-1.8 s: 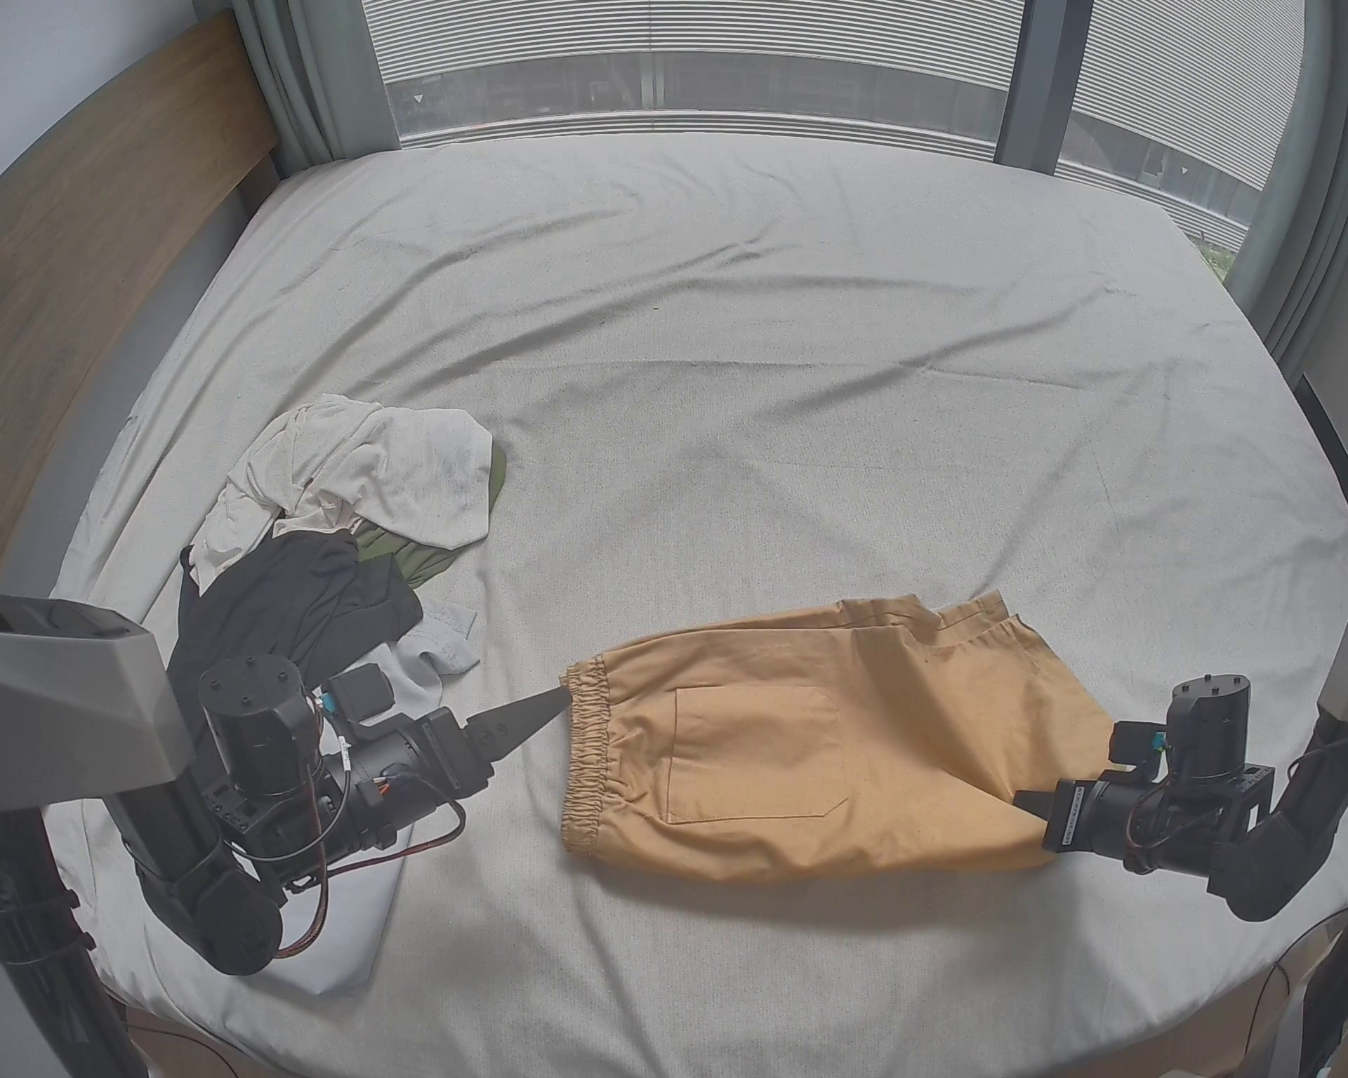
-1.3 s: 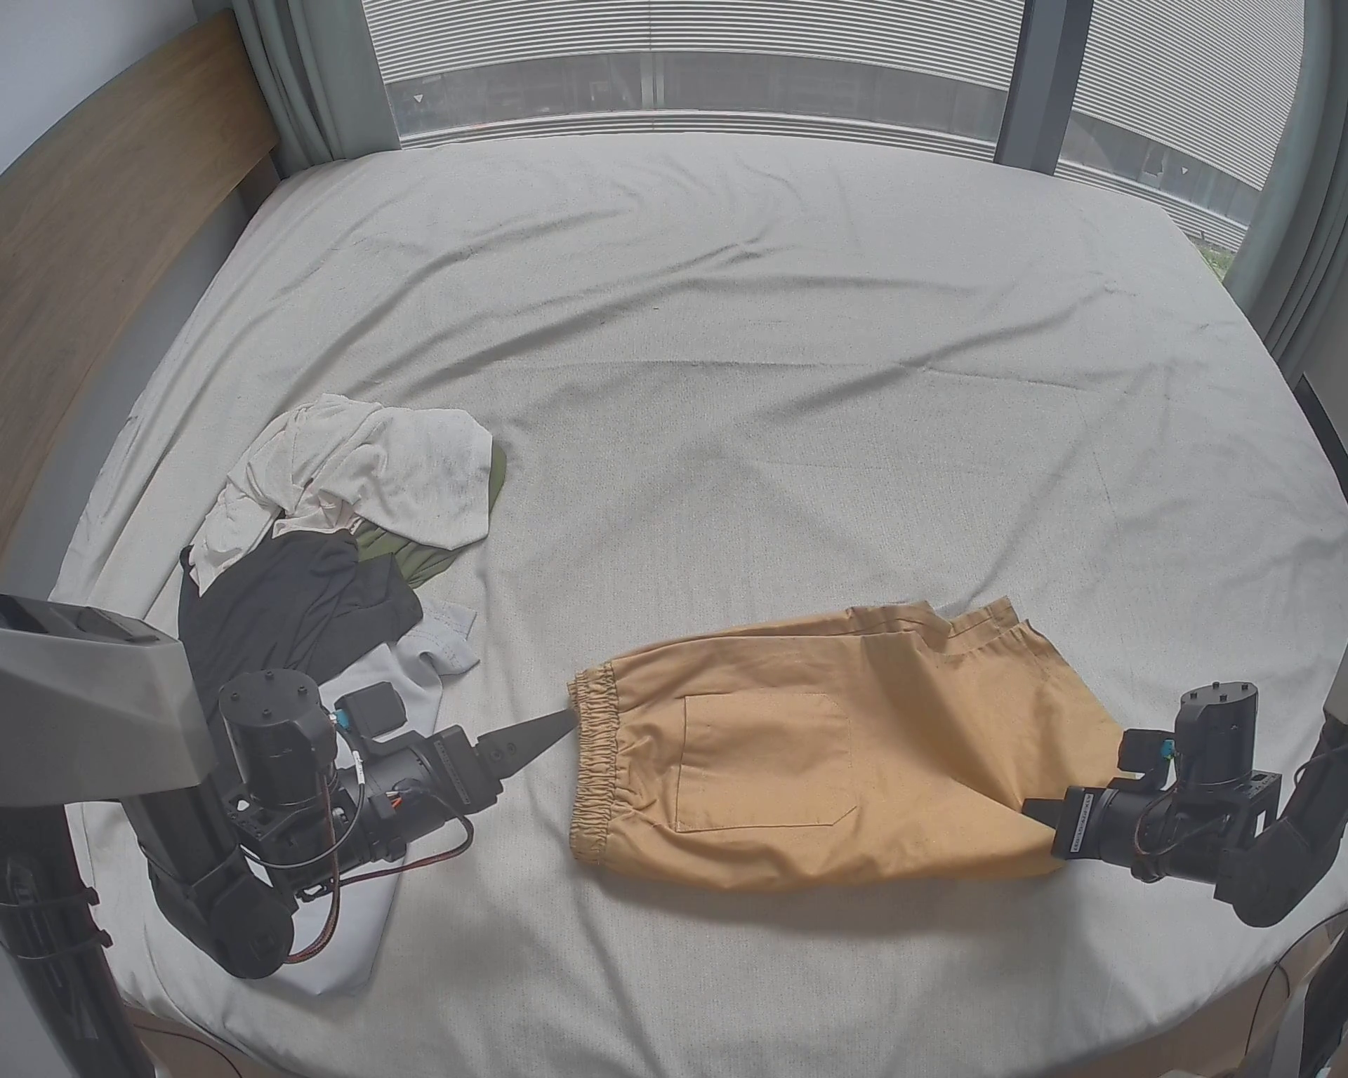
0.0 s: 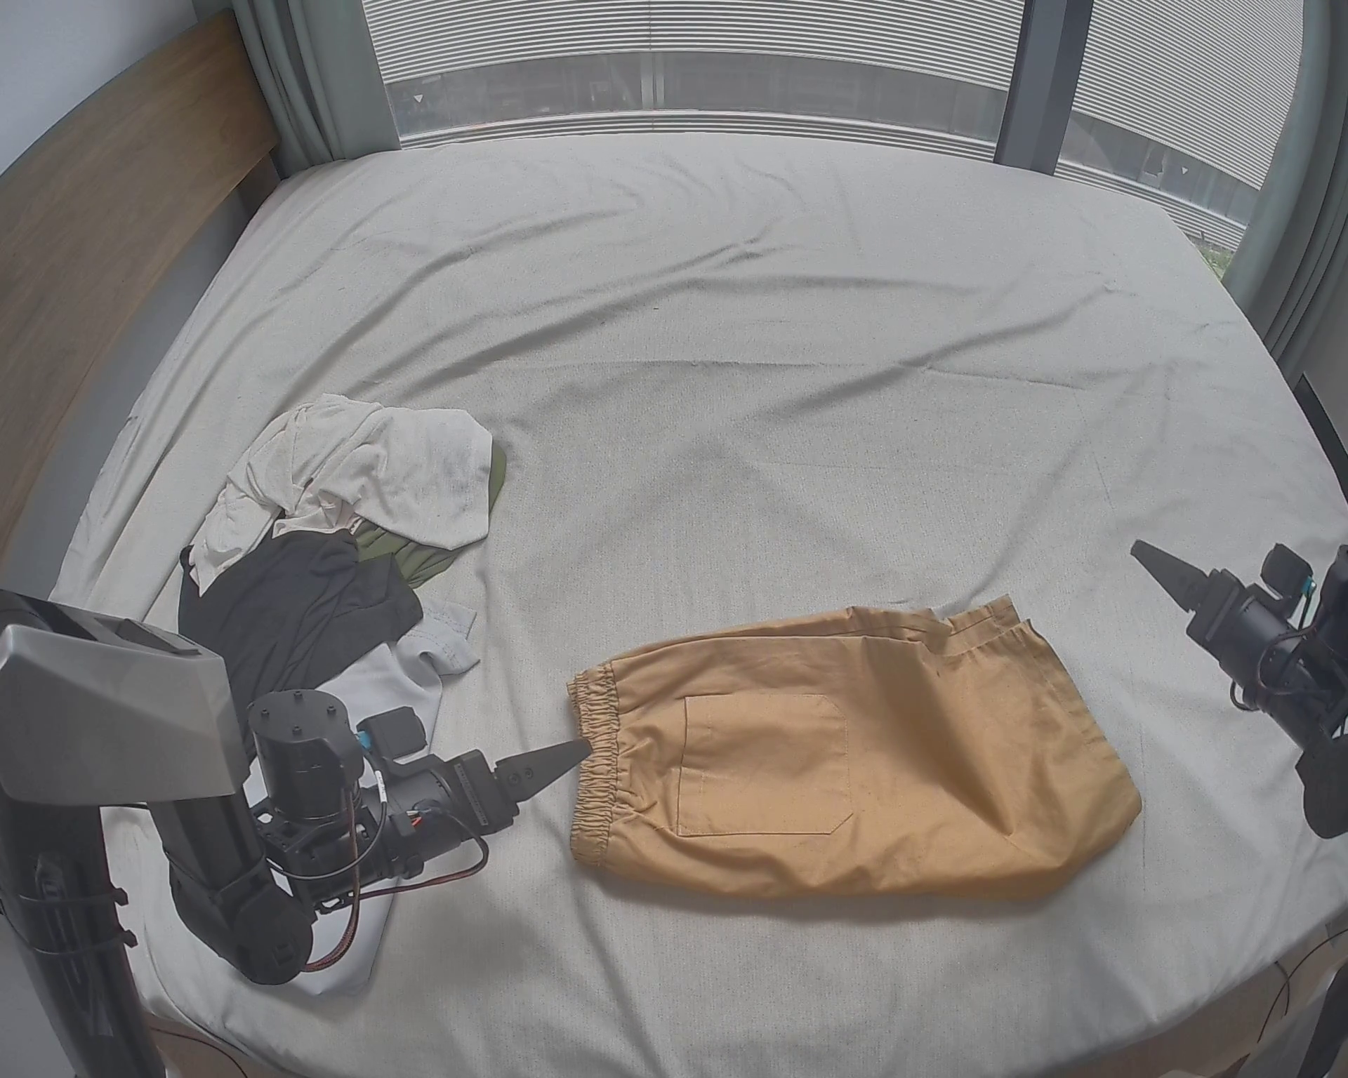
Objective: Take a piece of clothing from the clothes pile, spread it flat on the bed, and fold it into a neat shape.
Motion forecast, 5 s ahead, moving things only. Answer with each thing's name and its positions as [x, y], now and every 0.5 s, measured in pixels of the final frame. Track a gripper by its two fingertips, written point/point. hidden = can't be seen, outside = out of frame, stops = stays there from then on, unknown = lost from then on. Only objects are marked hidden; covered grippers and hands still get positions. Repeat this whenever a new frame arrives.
tan shorts: [851, 758] [851, 758] [851, 758] [851, 758] [853, 758] [838, 766] [778, 778] [731, 786] [724, 785] [754, 778] [799, 775]
robot's left gripper: [522, 770]/[586, 748] [562, 809]/[629, 790] [610, 809]/[670, 777] [623, 774]/[674, 728] [641, 770]/[650, 761] [605, 786]/[613, 779] [521, 787]/[528, 779] [460, 787]/[467, 779] [466, 758]/[473, 750] [575, 712]/[582, 706] [672, 718]/[681, 713]
robot's right gripper: [1134, 532]/[1175, 568] [1081, 489]/[1124, 522] [1084, 487]/[1127, 520] [1079, 493]/[1122, 526] [1079, 495]/[1121, 528] [1077, 499]/[1120, 532] [1071, 509]/[1114, 541] [1069, 512]/[1112, 544] [1067, 515]/[1111, 547] [1078, 510]/[1119, 542] [1094, 486]/[1132, 520]

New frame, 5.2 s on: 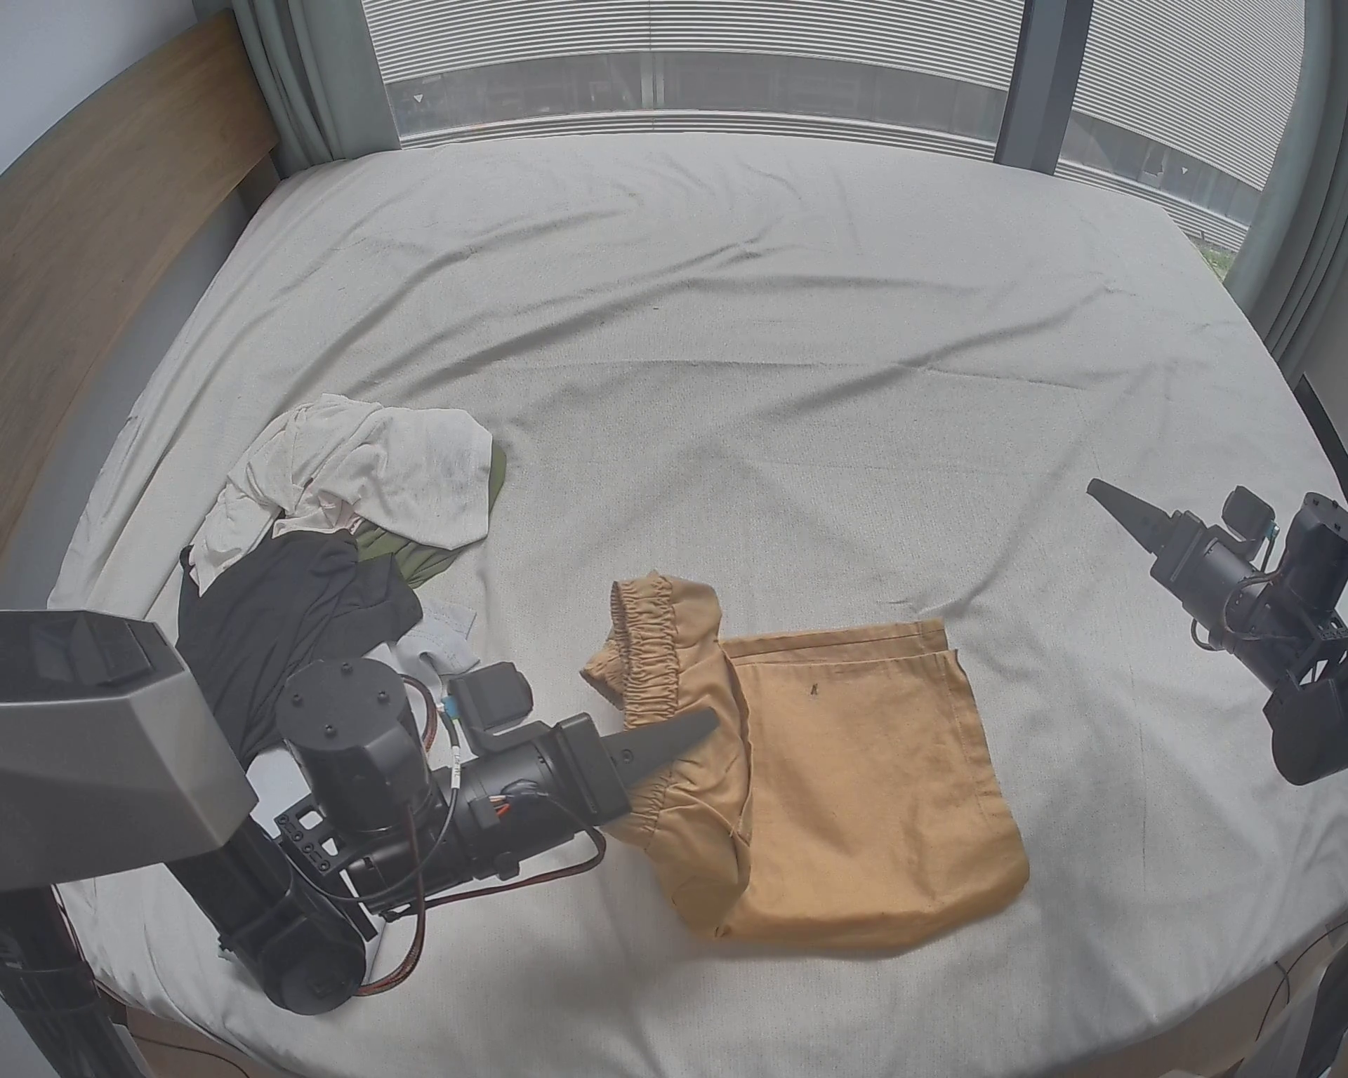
tan shorts: [817, 775] [840, 777] [854, 781] [861, 786] [860, 790] stops
robot's left gripper: [708, 723]/[717, 718] [773, 738]/[784, 734] [852, 746]/[864, 743] [911, 768]/[923, 766] [909, 778]/[921, 775] [869, 776]/[950, 760] [824, 745]/[908, 727] [588, 665]/[648, 632] [442, 675]/[519, 713] [425, 724]/[511, 793] [427, 749]/[511, 816]
robot's right gripper: [1097, 479]/[1135, 514] [1101, 471]/[1138, 506] [1103, 468]/[1141, 503] [1103, 465]/[1141, 501] [1103, 465]/[1140, 500] [1103, 464]/[1140, 499] [1101, 468]/[1139, 503] [1084, 489]/[1122, 522] [1067, 584]/[1112, 610] [1044, 721]/[1099, 725] [1020, 793]/[1076, 792]

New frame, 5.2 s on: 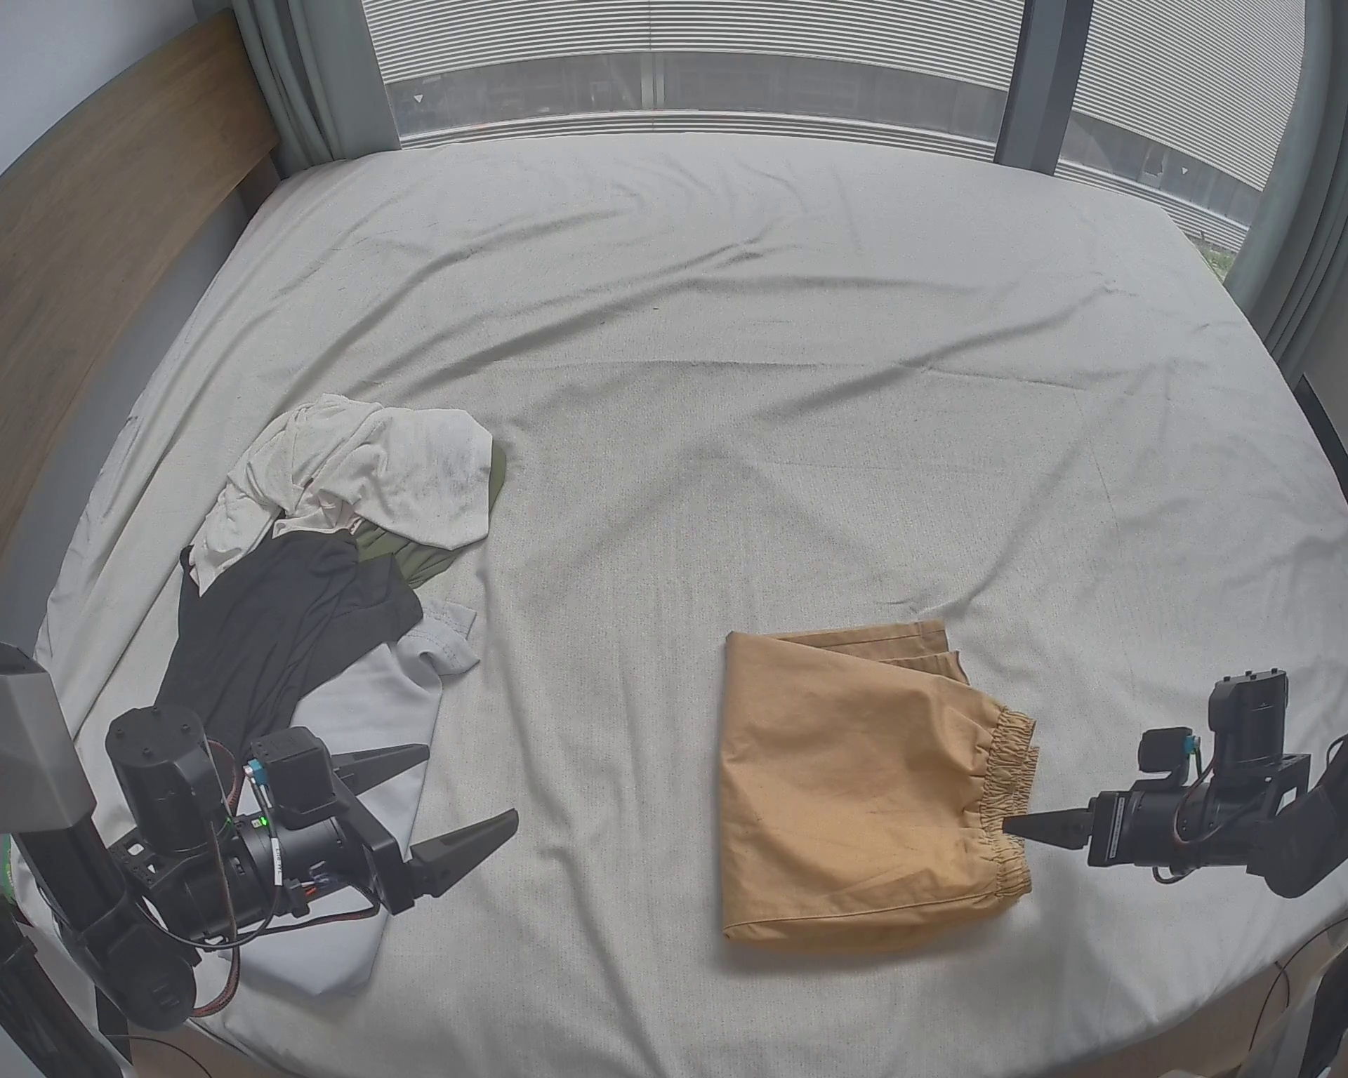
tan shorts: [870, 792] [868, 792] [866, 792] [863, 792] [858, 794] [858, 749] [859, 694] [859, 638] [900, 522] [937, 476] [935, 499]
robot's right gripper: [1004, 822]/[1061, 820] [967, 840]/[1025, 836] [916, 830]/[965, 838] [901, 828]/[947, 837] [918, 834]/[927, 836] [906, 824]/[914, 825] [910, 747]/[917, 747] [916, 581]/[920, 584] [964, 450]/[969, 456] [983, 407]/[989, 415] [989, 477]/[995, 484]

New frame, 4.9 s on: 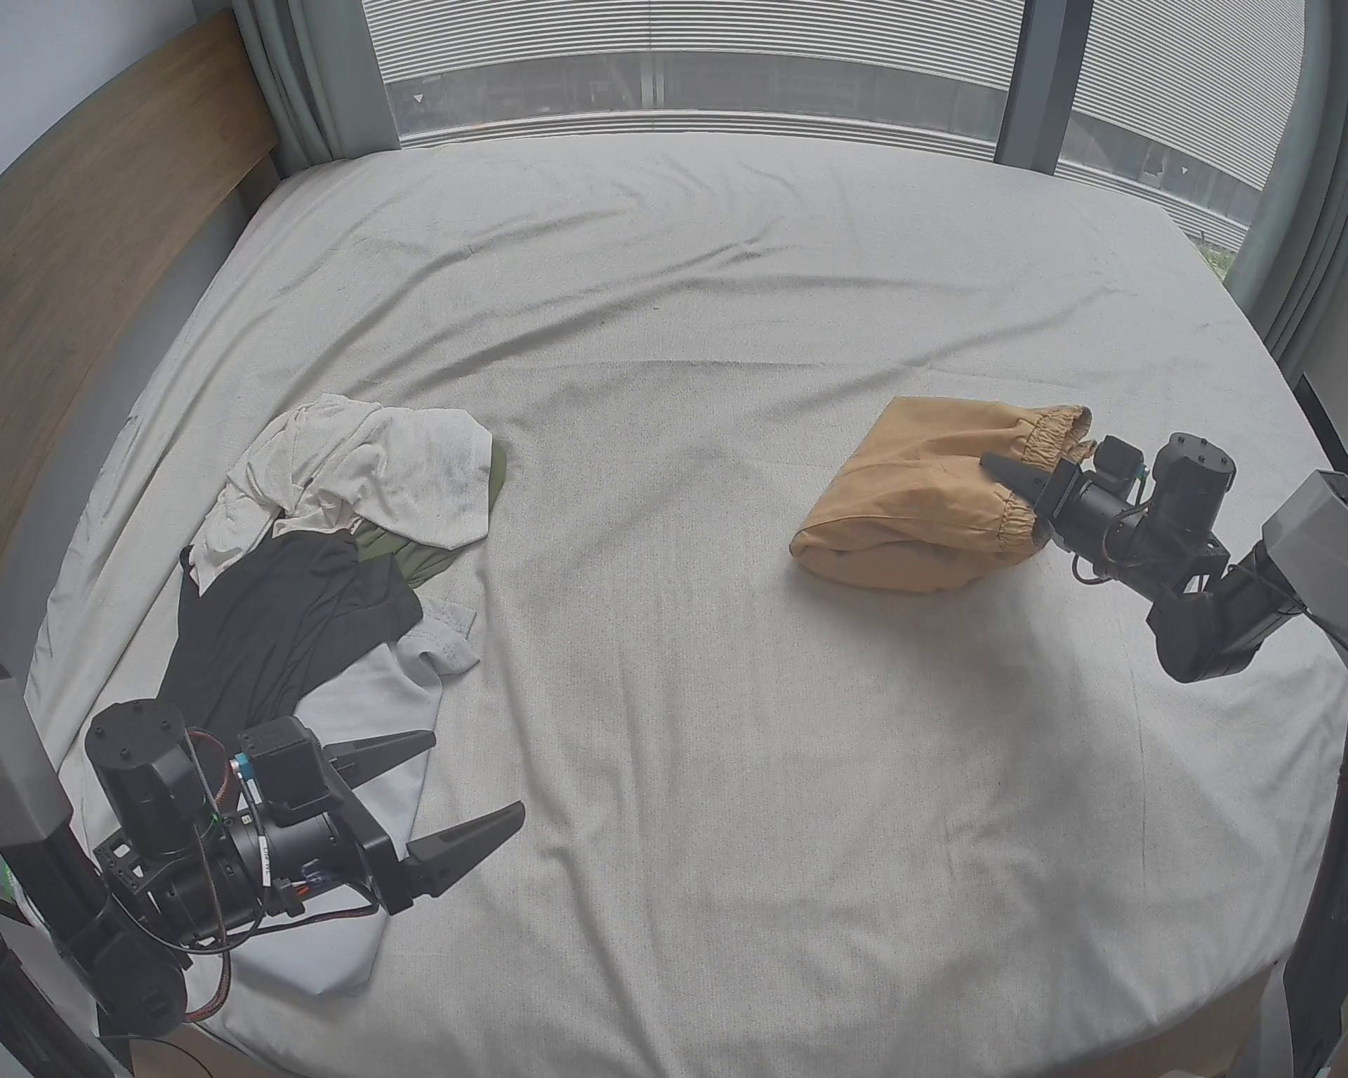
tan shorts: [935, 495] [932, 514] [935, 526] stops
robot's left gripper: [432, 737]/[517, 810] [435, 737]/[520, 812] [434, 732]/[519, 808] [440, 730]/[526, 811] [465, 753]/[557, 850] [392, 827]/[476, 943] [237, 869]/[296, 966] [154, 897]/[210, 973] [130, 923]/[197, 1009] [103, 909]/[181, 985] [43, 882]/[136, 936]
robot's right gripper: [989, 461]/[995, 468] [982, 519]/[988, 526] [978, 539]/[1014, 572] [1045, 621]/[1085, 640] [1050, 749]/[1084, 718] [1116, 784]/[1134, 721] [1210, 868]/[1212, 784] [1305, 893]/[1308, 795] [1255, 975]/[1294, 875] [1300, 869]/outside [1272, 899]/[1342, 849]

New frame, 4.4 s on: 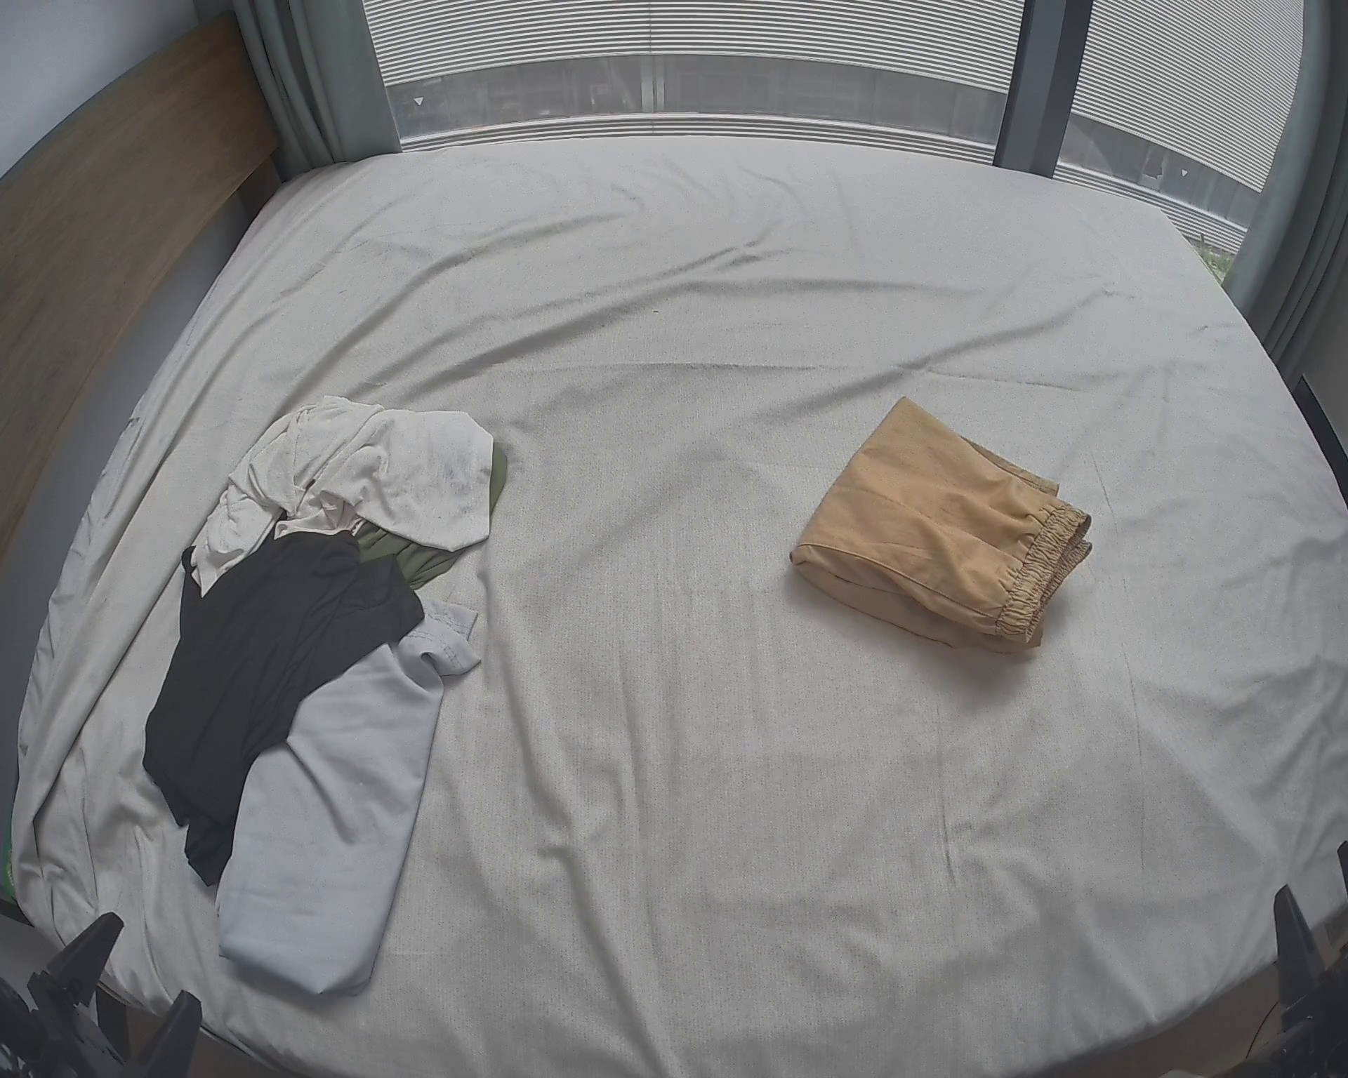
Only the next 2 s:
robot's left gripper: [112, 914]/[186, 993] [47, 883]/[142, 940] [35, 888]/[126, 931] [64, 902]/[160, 960] [63, 902]/[160, 960]
robot's right gripper: [1293, 877]/outside [1272, 899]/[1343, 848] stops

